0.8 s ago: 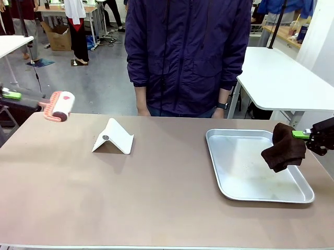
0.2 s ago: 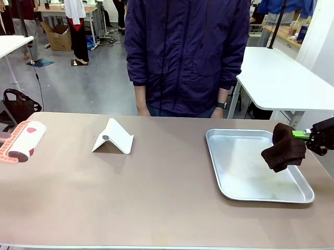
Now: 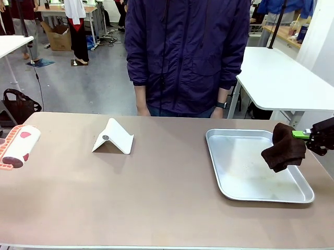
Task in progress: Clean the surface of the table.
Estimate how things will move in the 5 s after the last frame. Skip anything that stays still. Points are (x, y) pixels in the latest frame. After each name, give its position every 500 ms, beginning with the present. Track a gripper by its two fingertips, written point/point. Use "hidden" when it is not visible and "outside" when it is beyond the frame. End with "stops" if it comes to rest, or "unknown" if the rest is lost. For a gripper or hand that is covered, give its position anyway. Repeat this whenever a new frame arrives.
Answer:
pink lint roller with black handle: (5, 145) (6, 145) (6, 145) (31, 131) (56, 118) (85, 110) (113, 114) (114, 126) (113, 126) (114, 128) (115, 129)
dark brown cloth: (284, 149) (284, 149) (284, 149) (259, 138) (233, 127) (202, 131) (170, 154) (175, 163) (177, 162) stops
robot's left gripper: outside outside outside outside (11, 118)/(13, 123) (68, 102)/(67, 107) (100, 105)/(97, 110) (103, 117)/(99, 121) (102, 117)/(99, 121) (104, 119)/(100, 122) (107, 121)/(103, 124)
robot's right gripper: (291, 137)/(292, 135) (291, 137)/(292, 135) (291, 137)/(292, 135) (293, 137)/(294, 135) (263, 123)/(263, 121) (203, 107)/(203, 105) (171, 145)/(170, 143) (180, 151)/(179, 149) (185, 150)/(184, 149) stops

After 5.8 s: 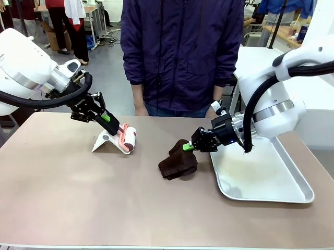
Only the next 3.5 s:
robot's left gripper: (110, 120)/(103, 124) (111, 118)/(100, 125) (108, 108)/(90, 121) (89, 104)/(72, 120) (48, 108)/(41, 132) (4, 113)/(11, 142) stops
robot's right gripper: (185, 150)/(184, 149) (187, 153)/(182, 148) (197, 155)/(186, 145) (222, 150)/(205, 143) (252, 144)/(241, 127) (277, 130)/(280, 103) (274, 131)/(275, 104) (275, 131)/(276, 104)

